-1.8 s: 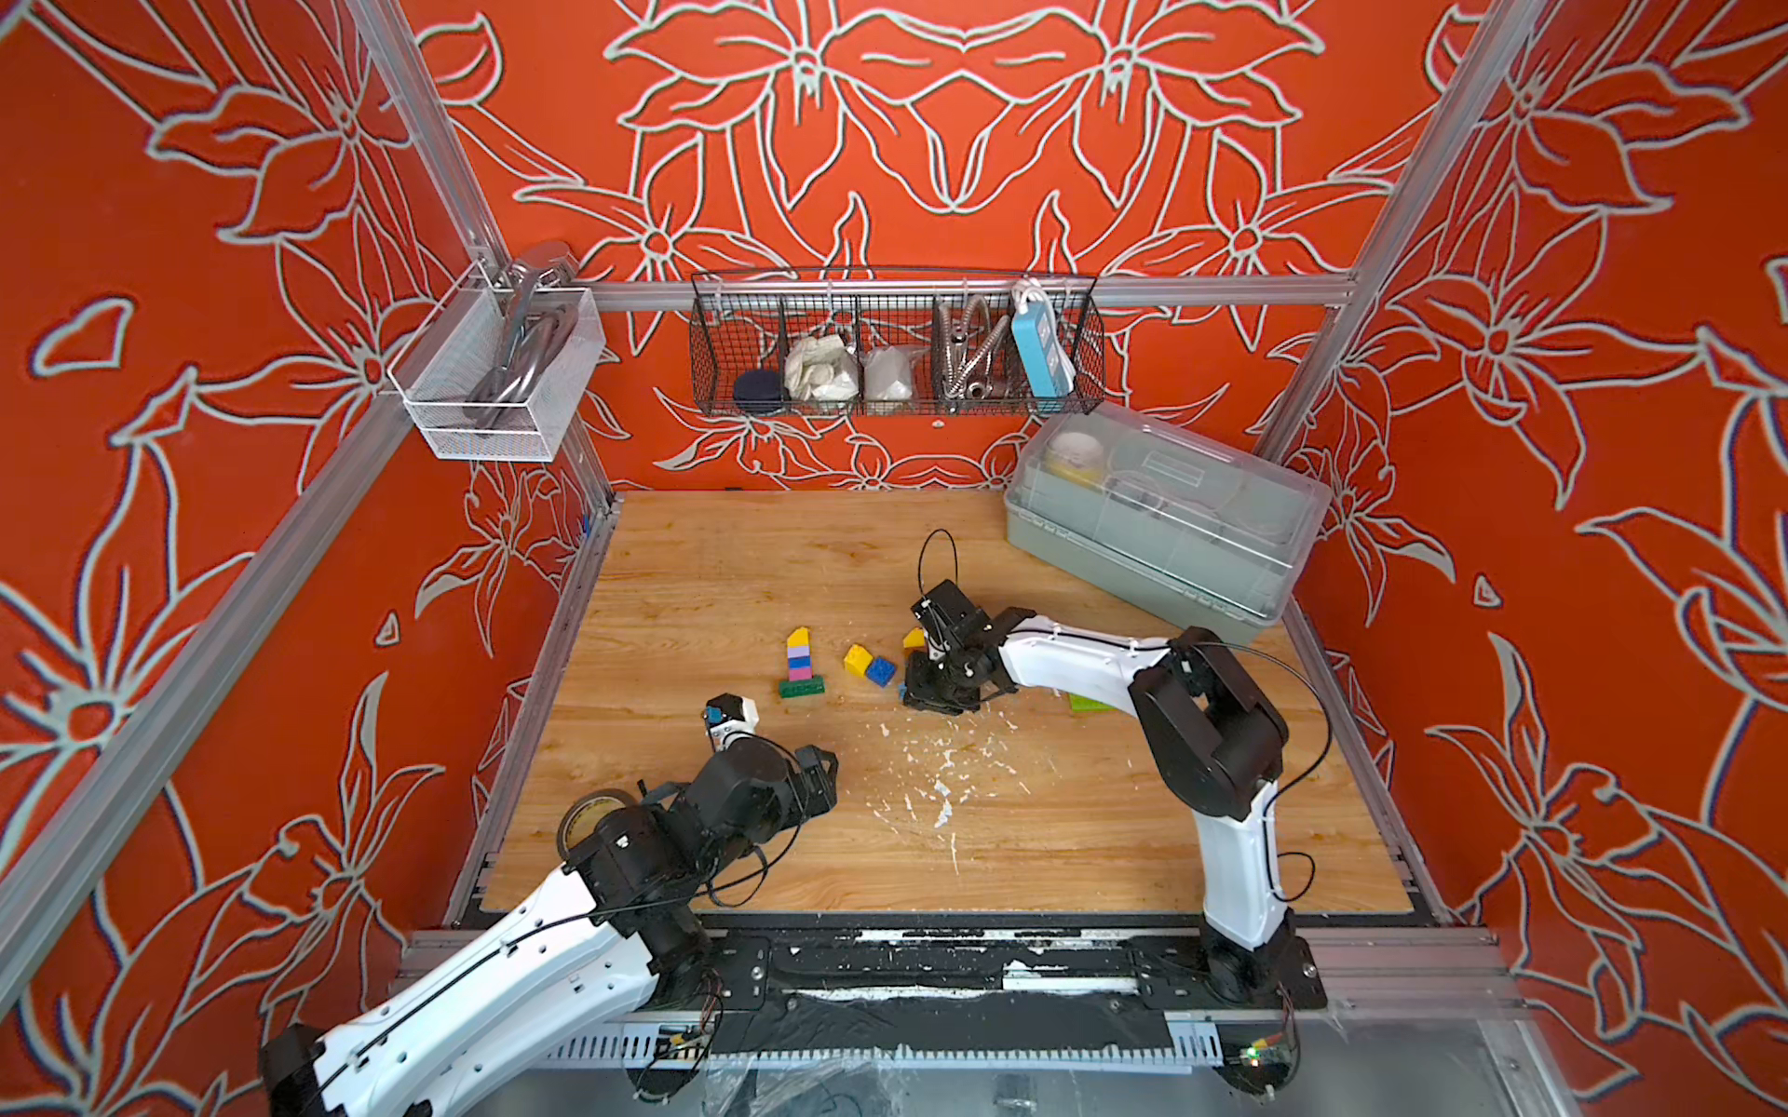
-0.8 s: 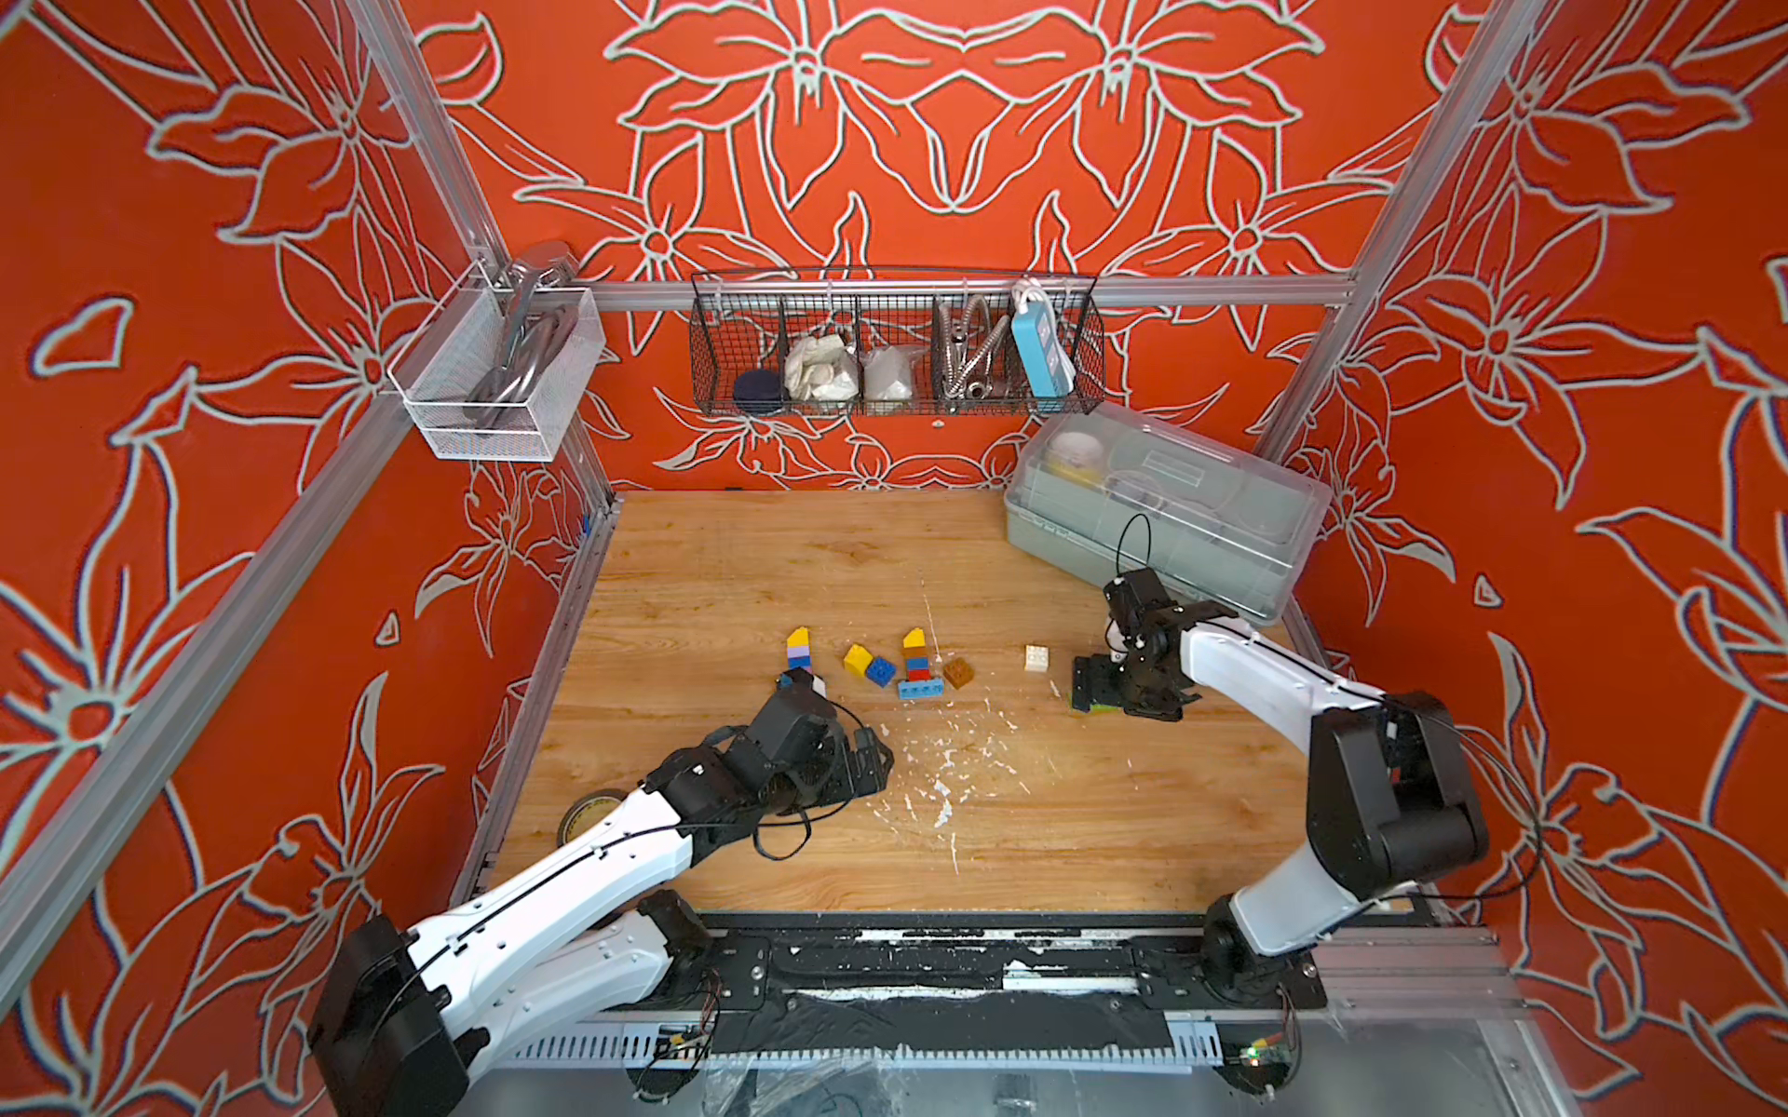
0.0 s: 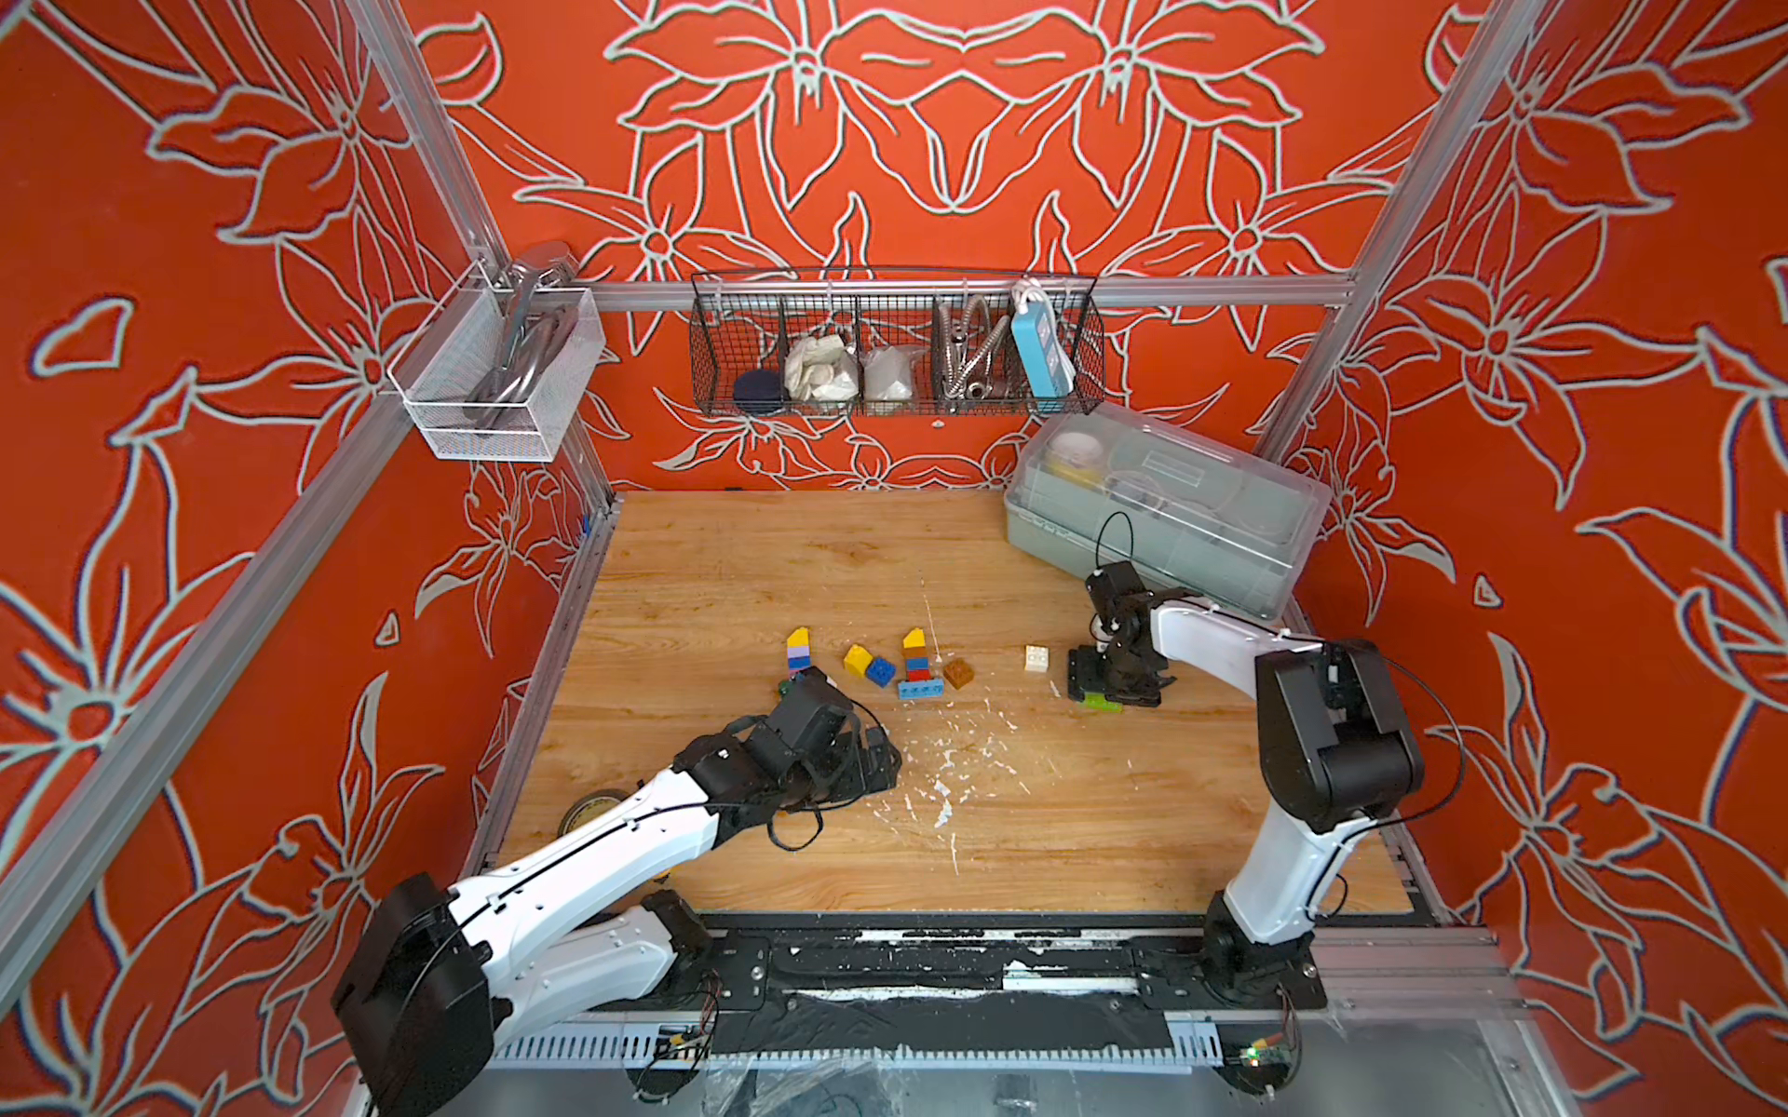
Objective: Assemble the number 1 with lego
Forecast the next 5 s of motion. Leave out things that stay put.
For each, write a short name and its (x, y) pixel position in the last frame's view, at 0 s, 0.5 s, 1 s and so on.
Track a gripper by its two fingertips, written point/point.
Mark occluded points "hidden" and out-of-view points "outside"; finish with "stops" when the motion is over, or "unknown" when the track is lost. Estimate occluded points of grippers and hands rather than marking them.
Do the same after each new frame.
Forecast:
lime green long lego brick: (1098, 698) (1045, 734) (991, 769) (966, 773) stops
robot's right gripper: (1072, 695)/(1122, 701) (1034, 706)/(1079, 709) (965, 761)/(1012, 760) (941, 767)/(999, 765) (951, 650)/(1008, 645) (943, 667)/(975, 654) (943, 665)/(974, 654) (946, 676)/(977, 665) (961, 675)/(982, 671) (979, 711)/(1002, 711) (949, 750)/(973, 749)

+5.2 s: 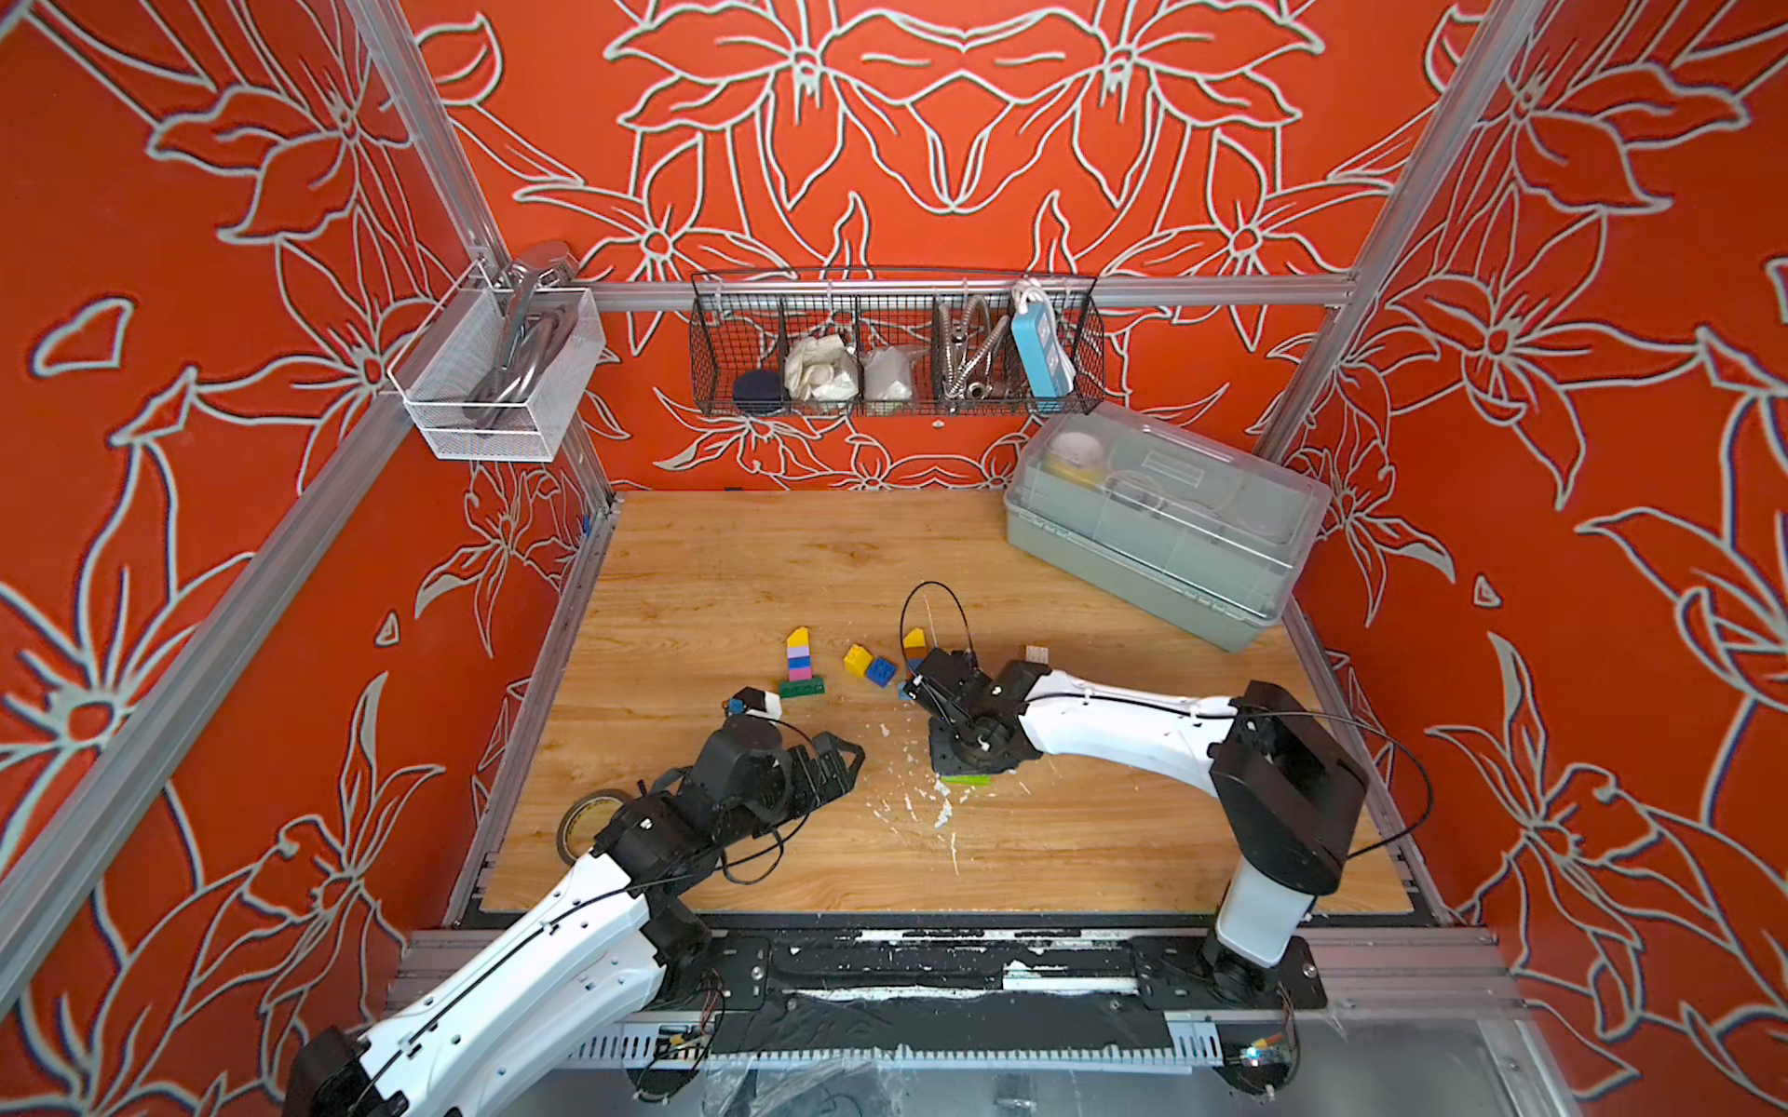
robot's right gripper: (947, 756)/(971, 756) (953, 756)/(977, 756) (953, 759)/(977, 760) (960, 766)/(985, 767) (964, 774)/(989, 773) (949, 823)/(974, 823) (977, 805)/(1002, 805) (987, 789)/(1012, 787) (967, 777)/(991, 773) stops

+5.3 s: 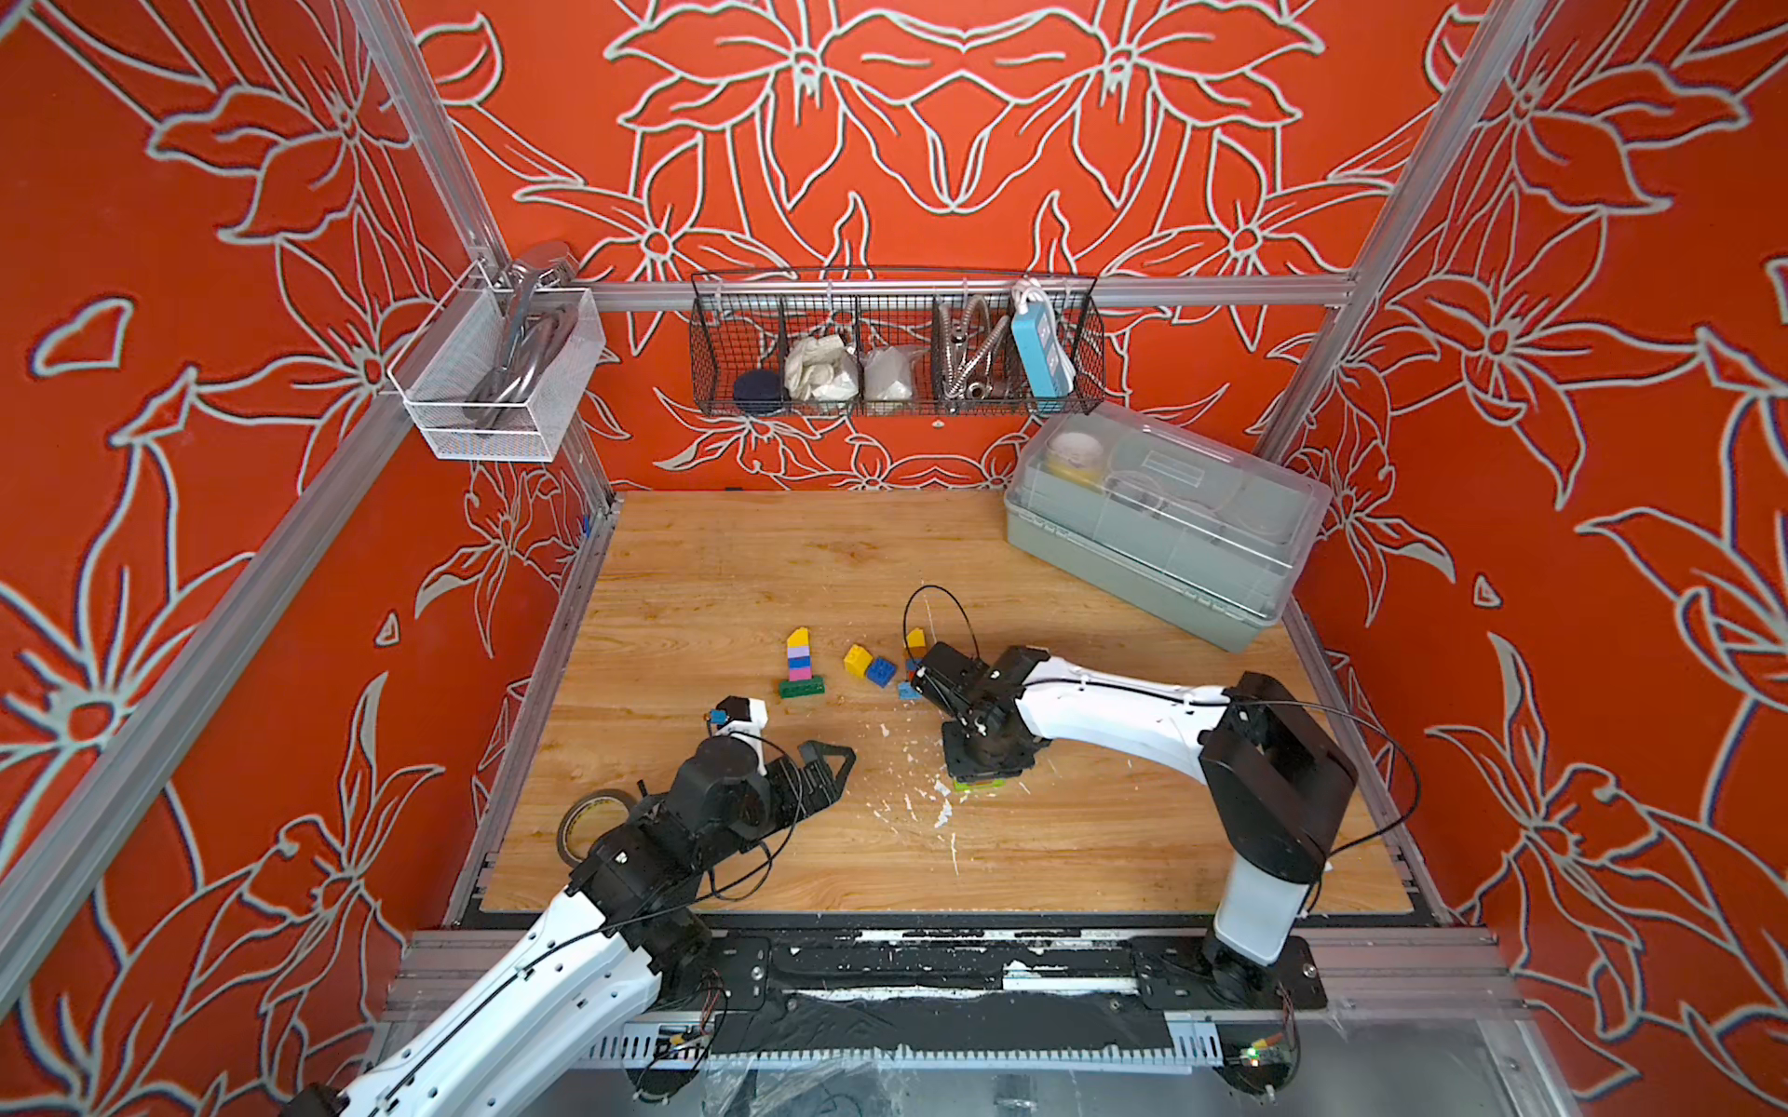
lime green long lego brick: (975, 779) (975, 779) hidden (925, 779) stops
robot's left gripper: (800, 782)/(852, 755) (800, 783)/(852, 755) (799, 781)/(850, 753) (791, 787)/(842, 757) (829, 717)/(884, 700) (865, 664)/(895, 666) (872, 658)/(896, 661) (861, 661)/(895, 665) (867, 666)/(895, 669) (869, 666)/(893, 668) (846, 705)/(878, 701)
robot's right gripper: (967, 770)/(991, 767) (965, 774)/(989, 772) (915, 765)/(939, 764) (897, 763)/(948, 761) (1010, 698)/(1080, 708) (1001, 687)/(1060, 693) (989, 693)/(1046, 698) stops

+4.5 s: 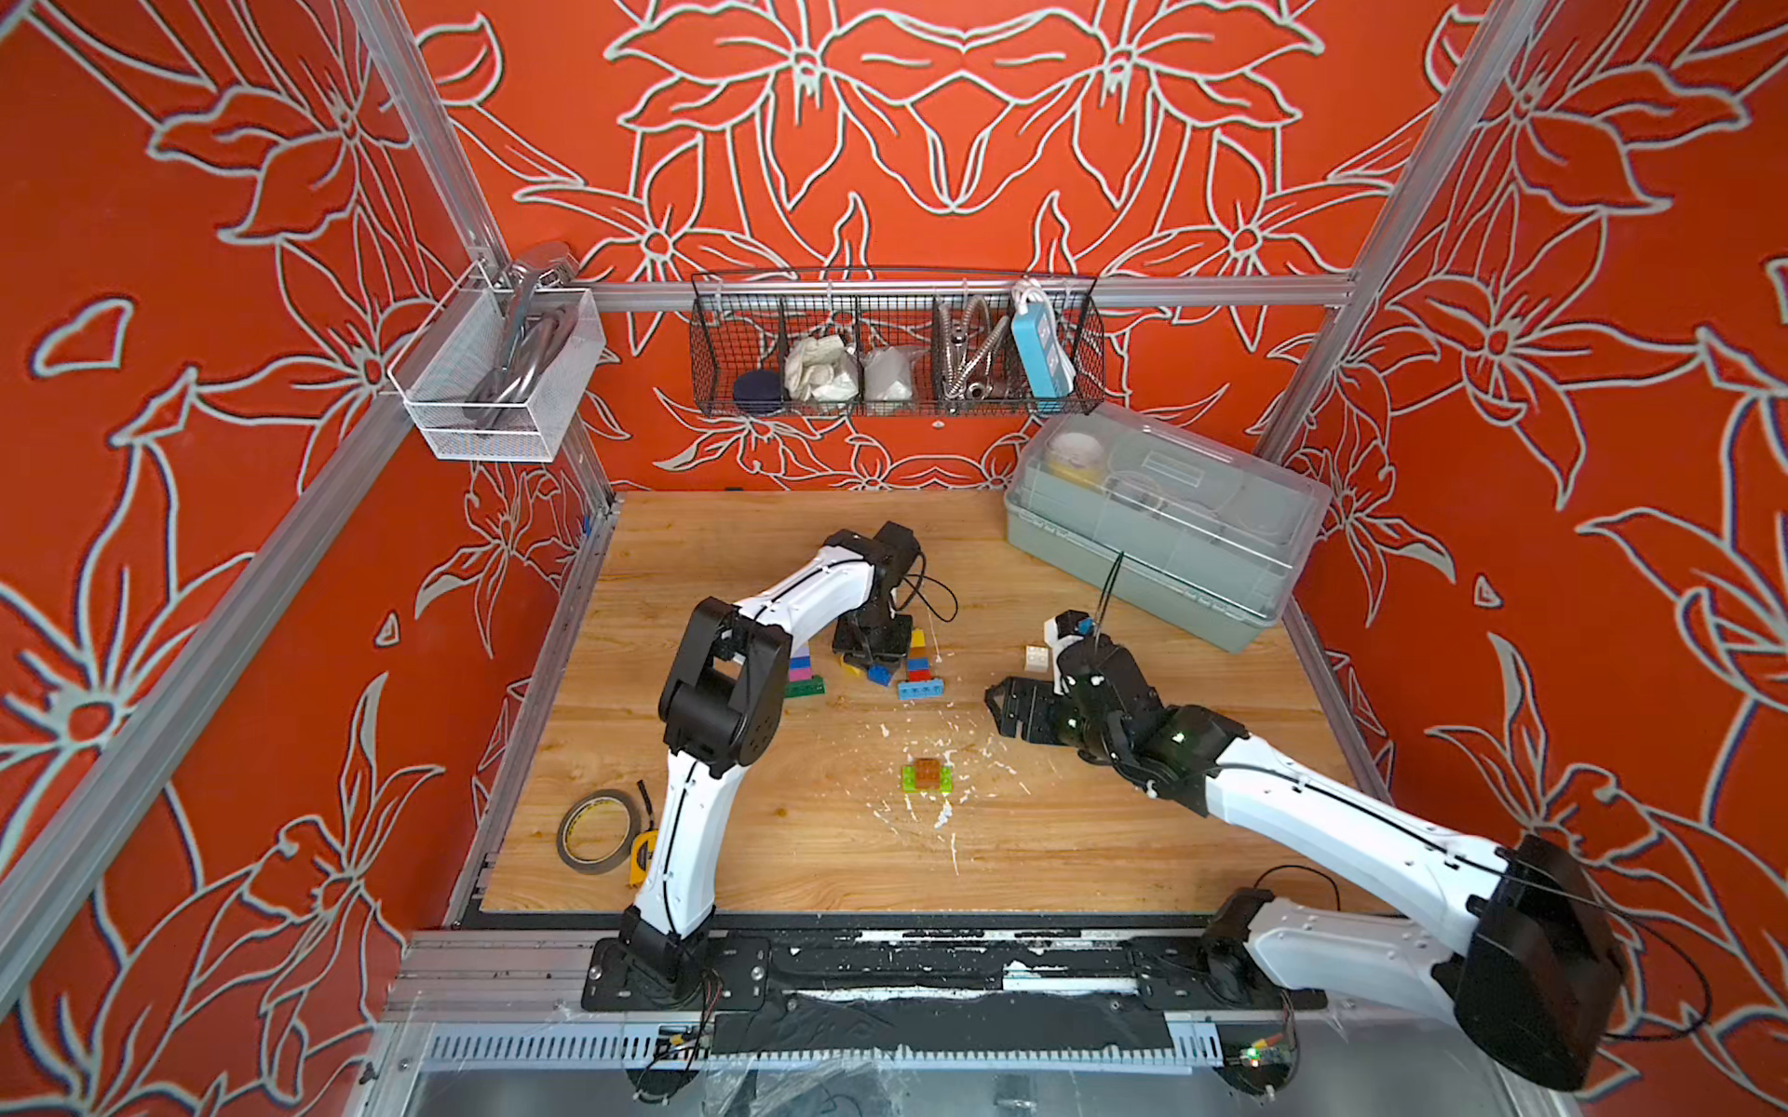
robot's left gripper: (869, 666)/(893, 668) (846, 705)/(878, 701) (851, 684)/(890, 679) (860, 683)/(898, 679) (855, 692)/(900, 685) (857, 699)/(889, 695) (859, 705)/(889, 701) (855, 709)/(877, 706) (902, 753)/(928, 754) (906, 777)/(930, 775) (919, 784)/(943, 782)

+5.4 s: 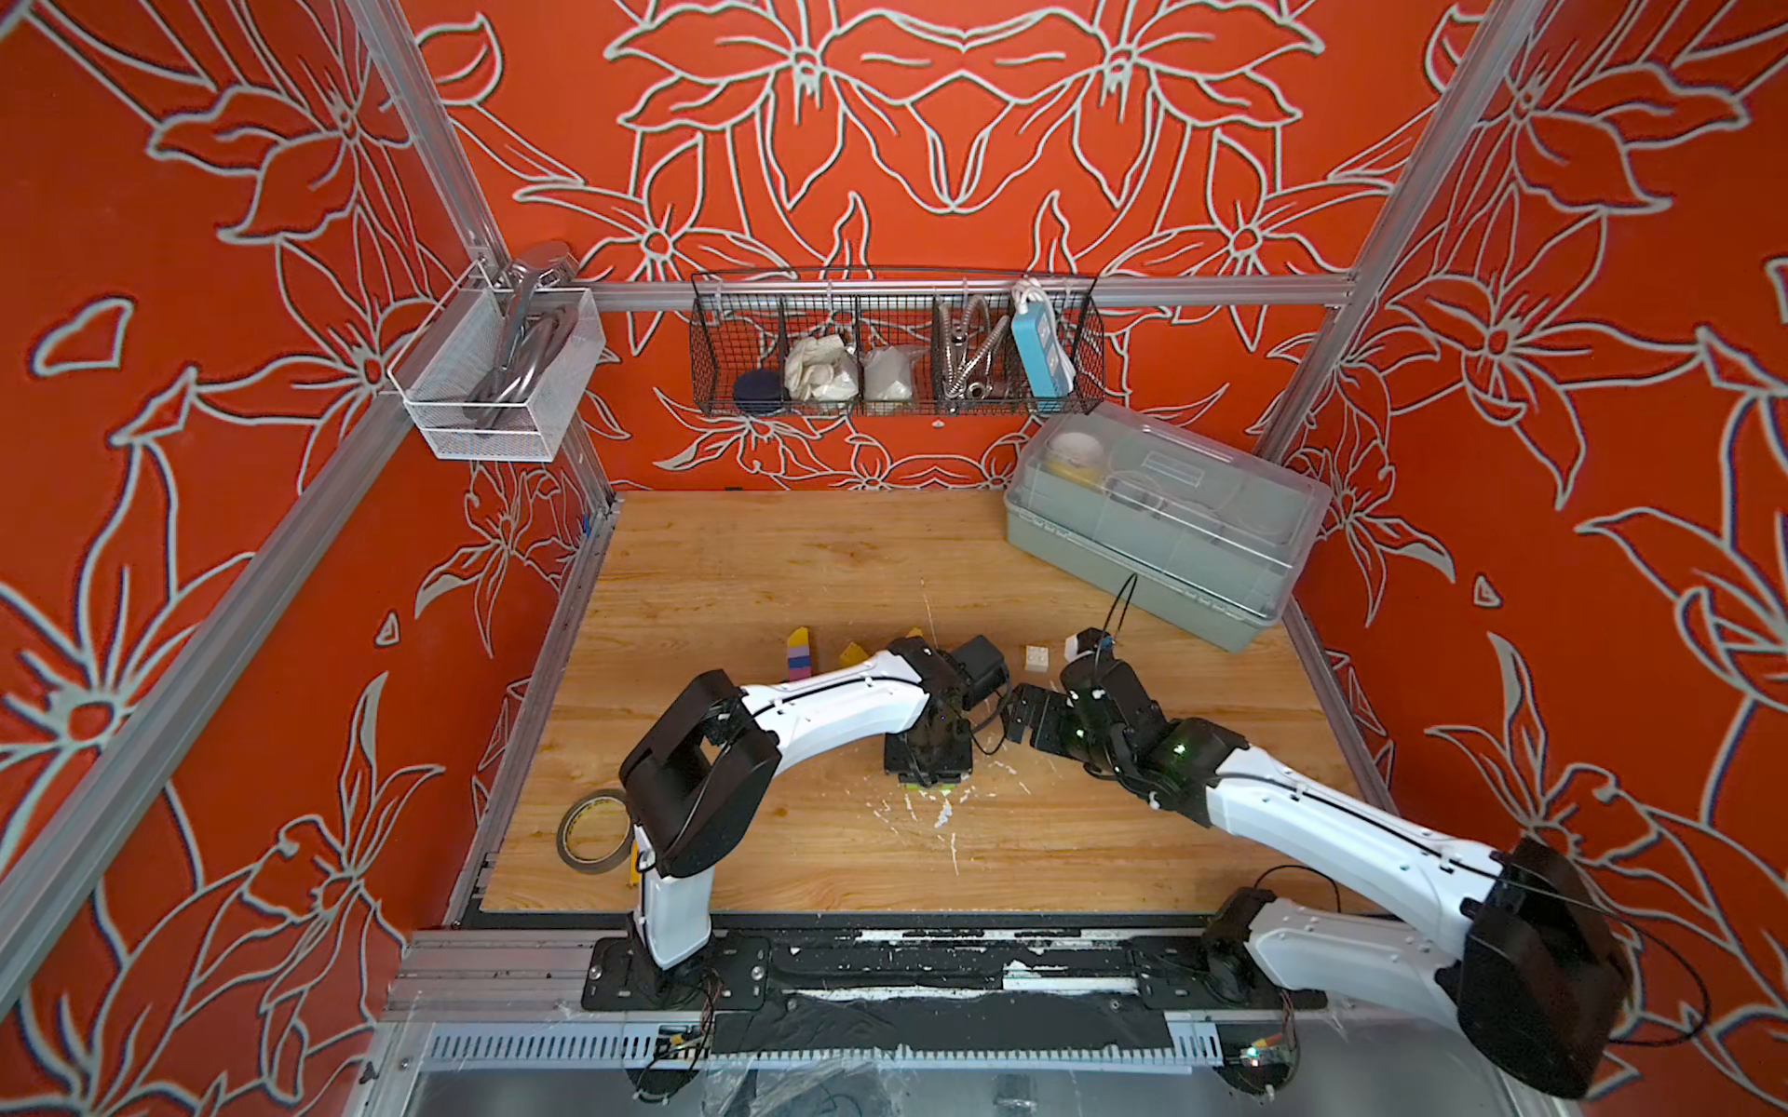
robot's left gripper: (921, 778)/(945, 778) (924, 775)/(948, 775) (924, 772)/(948, 773) (925, 773)/(949, 773) (925, 773)/(949, 774) (926, 776)/(950, 777) (924, 774)/(948, 776) (903, 758)/(951, 765) (851, 777)/(911, 775) (836, 804)/(905, 793) (815, 794)/(877, 777)
robot's right gripper: (999, 704)/(1061, 721) (999, 704)/(1061, 721) (999, 704)/(1061, 721) (999, 705)/(1060, 722) (998, 705)/(1060, 722) (998, 706)/(1060, 722) (999, 702)/(1061, 719) (1000, 701)/(1062, 717) (991, 722)/(1030, 732) (959, 730)/(961, 730) (936, 760)/(937, 761)

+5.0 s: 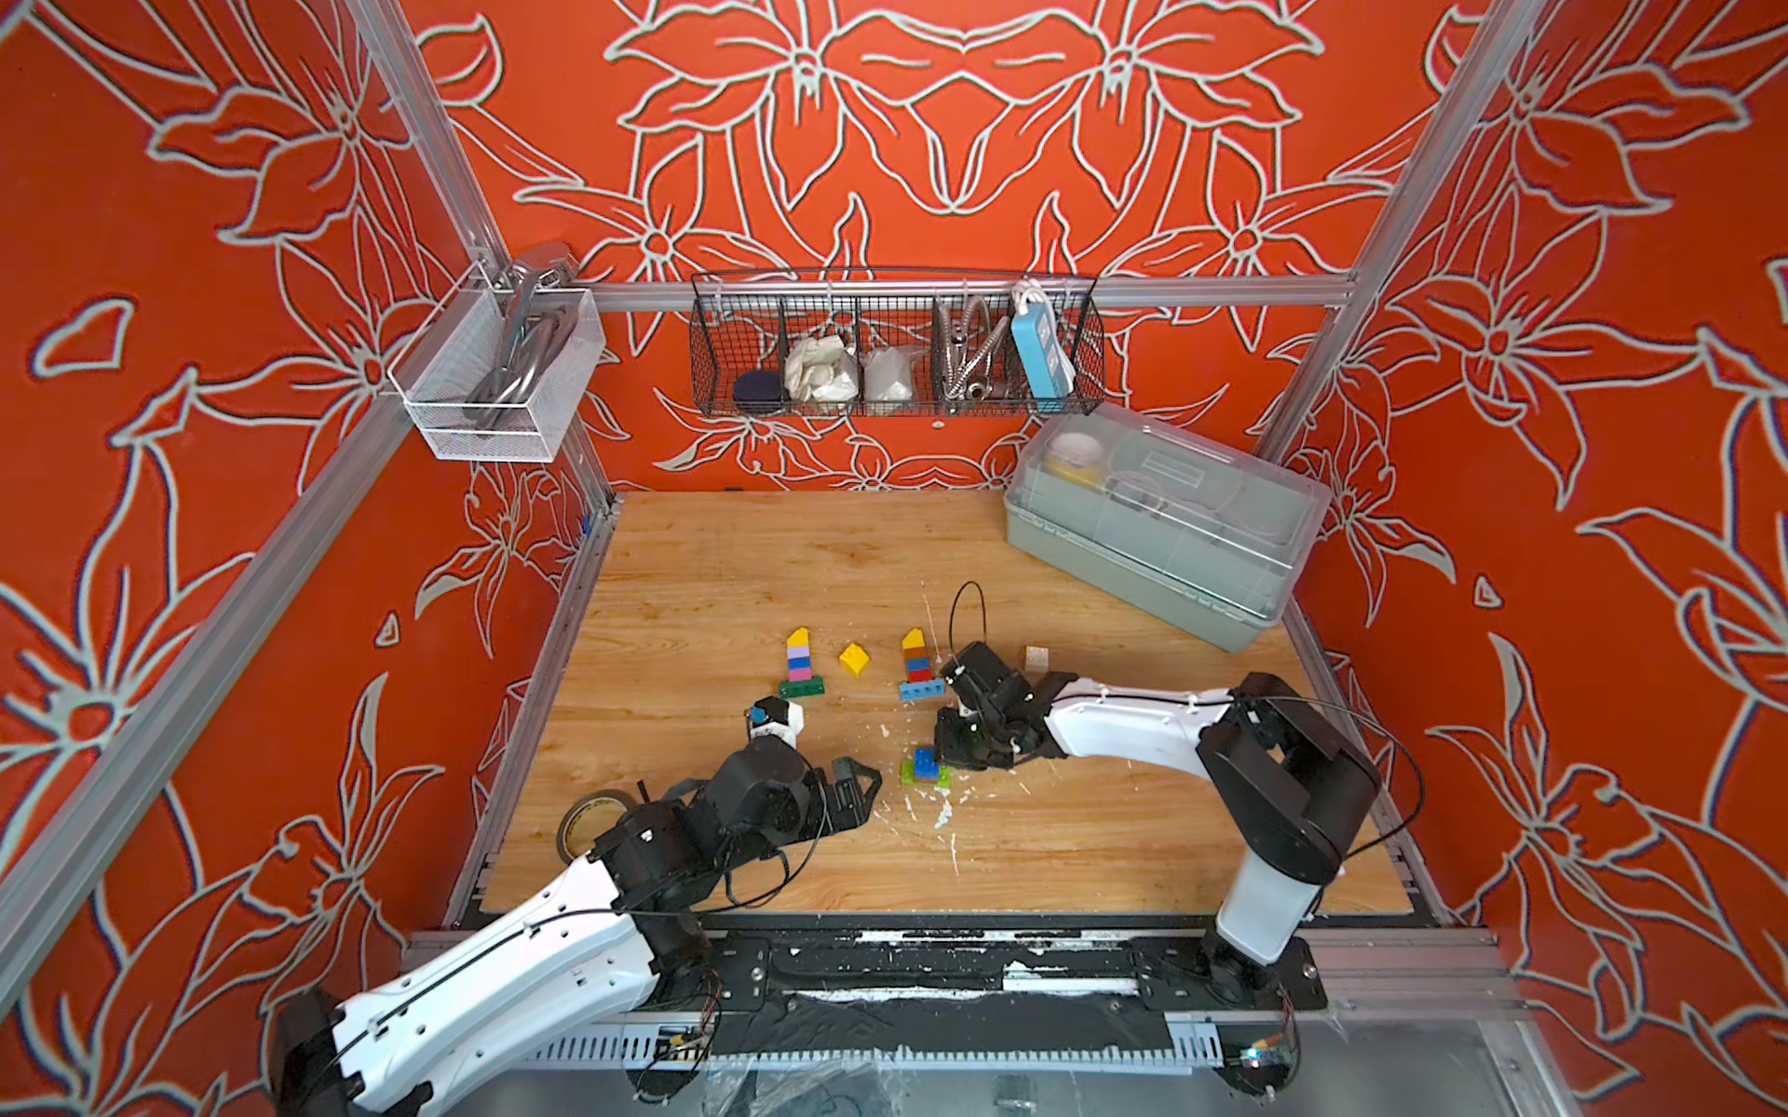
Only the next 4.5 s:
lime green long lego brick: (925, 774) (905, 796) (887, 790) (870, 783) (861, 771) (861, 771) hidden (861, 771) stops
orange-brown small lego brick: (925, 771) (905, 793) hidden hidden (861, 768) hidden hidden hidden (861, 768) (861, 768)
blue small lego brick: (925, 762) (902, 782) (883, 776) (865, 769) (858, 760) hidden hidden hidden (858, 760) (858, 760)
robot's left gripper: (816, 794)/(878, 777) (806, 803)/(865, 781) (799, 812)/(856, 785) (789, 817)/(847, 788) (786, 826)/(846, 785) (813, 791)/(872, 755) (844, 787)/(904, 758) (829, 773)/(891, 746) (825, 673)/(887, 654) (861, 647)/(919, 639)
robot's right gripper: (939, 756)/(940, 756) (926, 801)/(927, 802) (934, 800)/(936, 801) (862, 799)/(863, 800) (887, 765)/(909, 768) (958, 730)/(1002, 736) (978, 718)/(1022, 725) stops

